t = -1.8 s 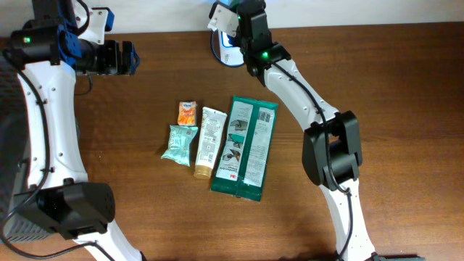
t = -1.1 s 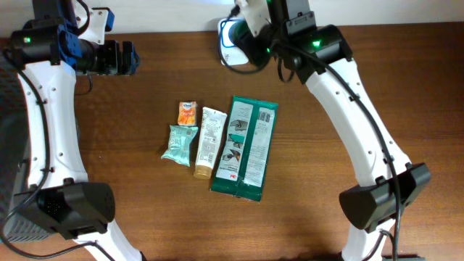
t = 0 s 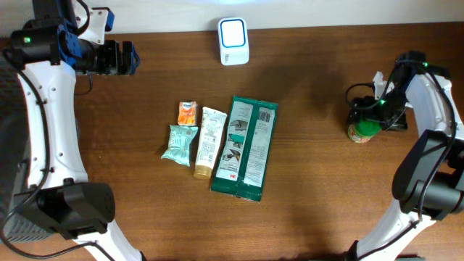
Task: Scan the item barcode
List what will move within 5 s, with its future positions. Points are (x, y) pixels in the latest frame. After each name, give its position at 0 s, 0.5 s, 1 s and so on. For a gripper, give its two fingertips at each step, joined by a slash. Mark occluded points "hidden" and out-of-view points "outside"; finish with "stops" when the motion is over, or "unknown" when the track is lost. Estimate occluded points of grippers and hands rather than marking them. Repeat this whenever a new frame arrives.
white tube with gold cap: (210, 143) (210, 143) (210, 143) (205, 143) (204, 143) (216, 142) (220, 145) (221, 147) (239, 135) (268, 115) (279, 125)
large green 3M package: (244, 148) (244, 148) (244, 148) (238, 147) (235, 146) (240, 144) (243, 144) stops
right gripper: (355, 123)/(370, 114) (285, 124)/(296, 115) (216, 125)/(221, 116) (210, 131)/(215, 122) (207, 135)/(212, 127) (217, 134)/(218, 122) (222, 130)/(224, 120) (220, 133)/(224, 124) (237, 125)/(241, 117) (268, 106)/(272, 98) (283, 118)/(287, 110)

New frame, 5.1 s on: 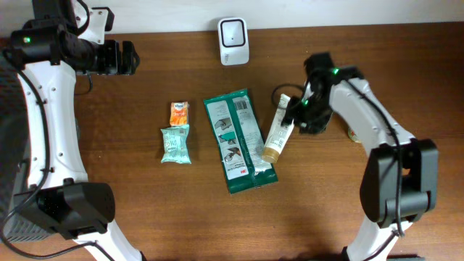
white tube with gold cap: (280, 128) (285, 134) (296, 155) (297, 159) (299, 165) (288, 128) (286, 136) (290, 115) (290, 85) hidden (254, 38)
right gripper: (285, 123)/(289, 114) (279, 112)/(284, 107) (300, 141)/(308, 138) (291, 153)/(289, 144) (293, 162)/(292, 152) (283, 128)/(285, 121) (283, 144)/(287, 138) (287, 126)/(290, 121) (287, 100)/(290, 95) (256, 42)/(261, 38) (246, 31)/(252, 27)

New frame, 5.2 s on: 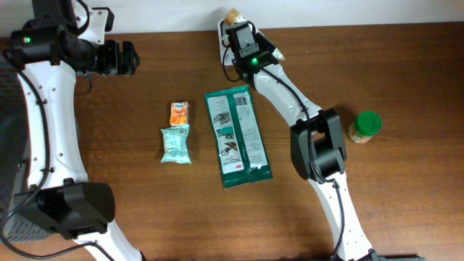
small jar with green lid: (365, 127) (365, 127) (365, 127) (374, 129) (385, 133) hidden hidden hidden hidden (387, 132) (387, 132)
white tube with gold cap: (254, 38) (249, 39) (289, 58) (337, 98) (362, 133) (351, 131) (339, 130) (334, 129) stops
left gripper: (139, 59)/(133, 58) (139, 59)/(133, 58) (139, 59)/(133, 58) (139, 59)/(133, 58) (145, 63)/(139, 62) (172, 83)/(167, 83) (199, 102)/(195, 105) (221, 127)/(217, 130) (225, 128)/(220, 131) (225, 128)/(220, 131) (221, 125)/(217, 128)
right gripper: (250, 38)/(256, 35) (246, 40)/(252, 37) (284, 65)/(291, 62) (330, 102)/(340, 100) (351, 129)/(360, 127) (317, 124)/(324, 119) (283, 119)/(289, 111) (269, 118)/(275, 108) (262, 125)/(268, 114) (238, 137)/(244, 128) (237, 133)/(242, 127)

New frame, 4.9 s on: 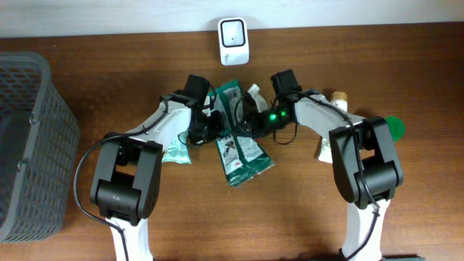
large green 3M package: (238, 133) (238, 129) (238, 125) (239, 120) hidden (261, 31) (283, 39) (320, 53) (354, 78) (370, 116) (370, 122)
left gripper: (225, 128)/(220, 131) (207, 114)/(201, 116) (189, 99)/(183, 100) (175, 87)/(167, 87) stops
right gripper: (236, 133)/(241, 127) (239, 132)/(244, 126) (243, 130)/(246, 124) (246, 128)/(249, 123) (255, 78)/(259, 74) (257, 41)/(261, 38) (275, 49)/(279, 45) (307, 66)/(312, 62) (341, 86)/(345, 81) (360, 103)/(364, 94) (271, 103)/(275, 93)

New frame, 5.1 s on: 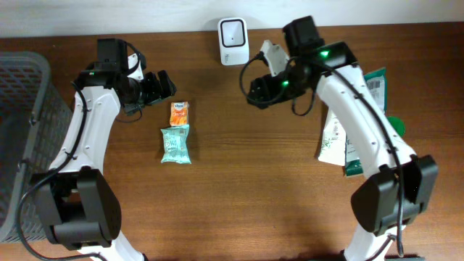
small teal pouch: (175, 144) (175, 144) (187, 149) (199, 154) (207, 155) (210, 153) (211, 153) (214, 148) (216, 145) (223, 132) (235, 111)
left gripper: (175, 86)/(167, 87) (146, 78)/(139, 78) (145, 79)/(139, 79) (144, 80)/(139, 80) (159, 80)/(153, 80) (161, 79)/(155, 79) (148, 78)/(142, 78) stops
right gripper: (249, 103)/(253, 92) (202, 118)/(205, 107) (204, 135)/(203, 123) (205, 152)/(201, 140) (201, 147)/(197, 137) (201, 146)/(207, 145) (196, 176)/(206, 170) (212, 154)/(218, 148) (223, 133)/(226, 127) (232, 119)/(235, 114) (243, 104)/(246, 99)

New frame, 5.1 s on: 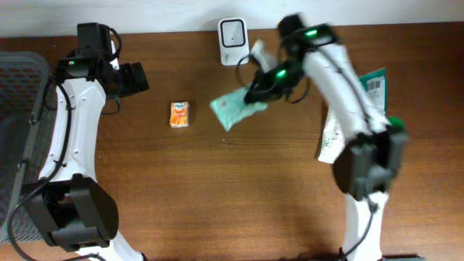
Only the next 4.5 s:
small teal pouch: (238, 107) (246, 70) hidden (238, 13) hidden (307, 100) (307, 119) (307, 126) stops
right gripper: (245, 101)/(249, 96) (260, 67)/(263, 62) (233, 26)/(238, 22) (236, 20)/(241, 17) (238, 25)/(242, 22) (304, 96)/(308, 94) (291, 90)/(296, 82) (225, 104)/(228, 94) (180, 119)/(181, 109) (176, 124)/(177, 114)

